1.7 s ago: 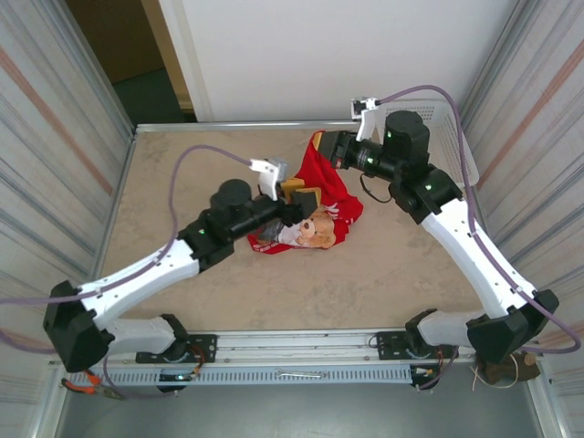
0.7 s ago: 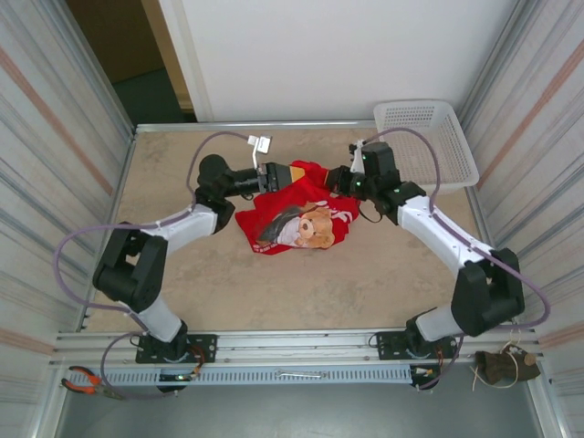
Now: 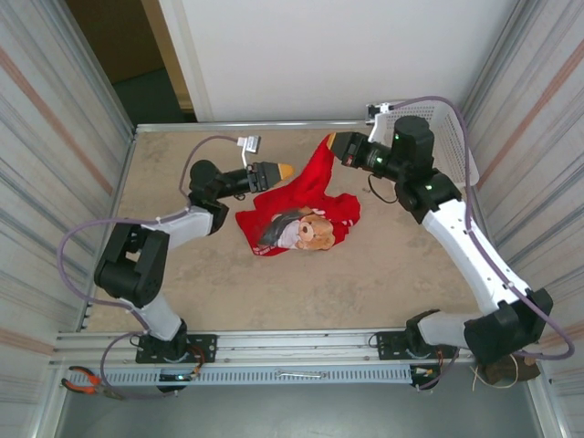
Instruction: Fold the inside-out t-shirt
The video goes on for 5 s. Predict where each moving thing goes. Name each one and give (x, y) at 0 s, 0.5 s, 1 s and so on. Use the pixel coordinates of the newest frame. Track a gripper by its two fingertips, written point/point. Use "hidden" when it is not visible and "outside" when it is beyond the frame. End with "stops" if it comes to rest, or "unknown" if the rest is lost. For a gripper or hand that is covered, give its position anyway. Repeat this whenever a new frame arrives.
red t-shirt with bear print: (304, 206) (305, 208) (306, 209) (299, 203) (298, 203) (301, 203) (304, 203) (304, 204) (304, 204) (304, 187) (302, 172)
robot's left gripper: (294, 171)/(292, 171) (290, 172)/(299, 178) (317, 188)/(330, 193) (299, 165)/(300, 165) (304, 168)/(304, 168) (297, 171)/(297, 171) (276, 181)/(283, 184) (292, 153)/(303, 166) (312, 160)/(316, 164) (311, 104)/(311, 105) (313, 75)/(313, 75)
robot's right gripper: (329, 139)/(329, 139) (324, 142)/(324, 142) (318, 148)/(318, 148) (325, 153)/(335, 159) (326, 156)/(339, 165) (321, 168)/(321, 168) (324, 141)/(324, 141) (322, 146)/(322, 146) (324, 148)/(324, 148) (336, 153)/(347, 155) (316, 181)/(328, 178)

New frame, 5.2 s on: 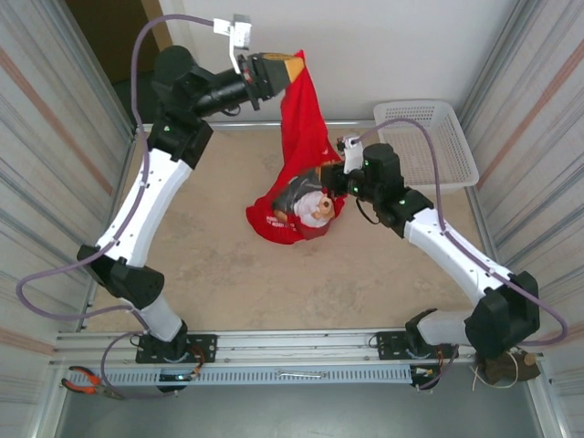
red t-shirt with bear print: (300, 168) (298, 157) (319, 143) (320, 167) (299, 184) (282, 180) (294, 181) (298, 180) (300, 200) (298, 215) (296, 216)
robot's left gripper: (299, 63)/(299, 63) (289, 39)/(289, 39) (258, 55)/(263, 55) (288, 206)/(305, 218) (293, 197)/(294, 197) (255, 160)/(267, 156) (253, 200)/(271, 199) (259, 202)/(268, 202) (271, 195)/(271, 195) (262, 201)/(272, 199) (245, 202)/(263, 198)
robot's right gripper: (321, 168)/(321, 168) (305, 141)/(334, 129) (318, 112)/(318, 112) (335, 91)/(336, 91) (343, 136)/(343, 137) (353, 140)/(376, 153) (290, 207)/(315, 202) (302, 201)/(307, 200) (316, 193)/(316, 193) (335, 193)/(349, 195) (294, 204)/(316, 202)

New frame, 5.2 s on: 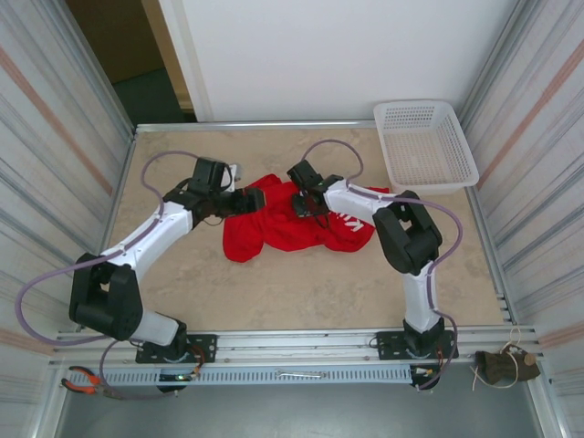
robot's left gripper: (244, 206)/(264, 202) (257, 203)/(281, 205) (256, 198)/(280, 203) (292, 196)/(292, 196) (295, 181)/(295, 182) (295, 180)/(295, 181) (288, 174)/(288, 174) (275, 180)/(281, 180) (292, 194)/(307, 200) (317, 193)/(317, 194) (292, 182)/(292, 182)
robot's right gripper: (302, 207)/(307, 207) (303, 193)/(303, 193) (301, 200)/(302, 200) (318, 199)/(320, 200) (327, 193)/(342, 195) (306, 197)/(321, 196) (316, 189)/(316, 189) (325, 176)/(325, 176) (324, 176)/(324, 176) (329, 177)/(329, 177) (331, 184)/(339, 188)

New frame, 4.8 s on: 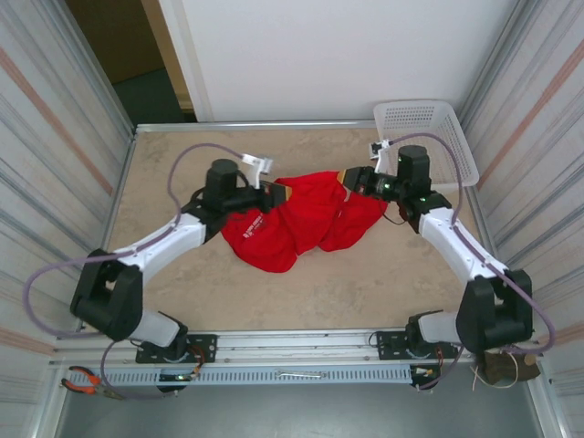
red t-shirt with bear print: (300, 217) (296, 218) (296, 218) (299, 217) (300, 216) (300, 216) (300, 218) (299, 219) (294, 222) (289, 226) (290, 227)
robot's left gripper: (291, 192)/(292, 192) (294, 179)/(294, 180) (294, 180)/(295, 181) (291, 182)/(295, 187) (286, 178)/(300, 189) (303, 177)/(320, 191) (306, 177)/(306, 178) (306, 179)/(306, 180) (304, 180)/(309, 182) (287, 190)/(300, 196) (298, 209)/(310, 218)
robot's right gripper: (339, 176)/(339, 176) (335, 180)/(350, 183) (316, 184)/(329, 184) (327, 173)/(327, 173) (331, 161)/(331, 161) (326, 166)/(326, 166) (338, 167)/(338, 167) (336, 173)/(353, 174) (323, 191)/(324, 191) (339, 217)/(340, 217) (338, 214)/(338, 214)

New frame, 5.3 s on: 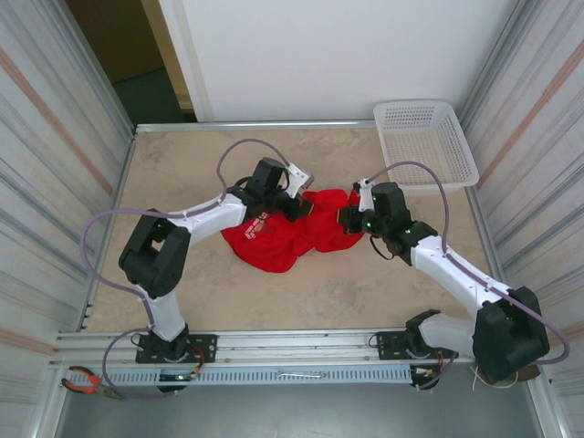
red t-shirt with bear print: (290, 228) (294, 223) (294, 222) (295, 221) (299, 216) (303, 213) (304, 215) (303, 216) (300, 216) stops
robot's left gripper: (312, 207)/(312, 208) (306, 185)/(306, 185) (307, 181)/(307, 181) (307, 181)/(307, 181) (295, 176)/(300, 176) (291, 176)/(305, 183) (297, 176)/(311, 186) (309, 169)/(314, 173) (306, 158)/(306, 158) (306, 148)/(307, 148) (308, 148)/(308, 148)
robot's right gripper: (340, 212)/(340, 212) (343, 200)/(356, 201) (330, 198)/(349, 195) (318, 186)/(327, 184) (328, 154)/(328, 154) (329, 153)/(329, 153) (327, 156)/(328, 156) (324, 160)/(324, 160) (329, 155)/(343, 157) (320, 182)/(336, 178) (300, 178)/(302, 177)

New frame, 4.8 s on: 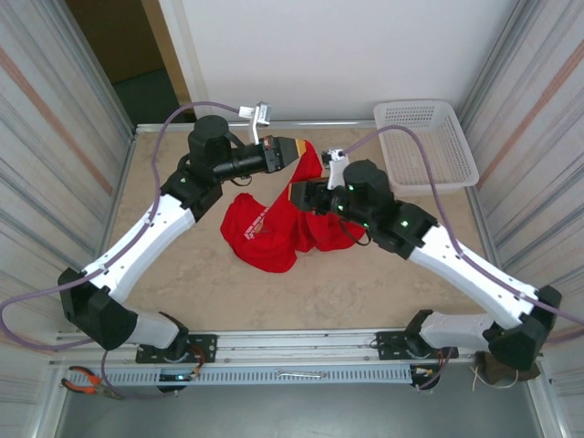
red t-shirt with bear print: (297, 214) (298, 214) (299, 214) (300, 217) (300, 220) (300, 217) (301, 211) (309, 218) (311, 212) (321, 175) (328, 130)
robot's left gripper: (306, 147)/(306, 147) (303, 148)/(303, 148) (286, 146)/(288, 146) (289, 185)/(300, 185) (299, 181)/(311, 180) (311, 178)/(312, 178) (293, 155)/(293, 155) (234, 200)/(250, 192) (224, 240)/(242, 230) (234, 236)/(234, 236) (170, 98)/(171, 97)
robot's right gripper: (292, 186)/(309, 182) (312, 170)/(312, 170) (333, 167)/(333, 167) (330, 167)/(330, 167) (330, 169)/(330, 169) (340, 169)/(340, 169) (349, 170)/(349, 170) (361, 149)/(361, 149) (362, 156)/(362, 156) (365, 146)/(365, 146) (457, 18)/(458, 18)

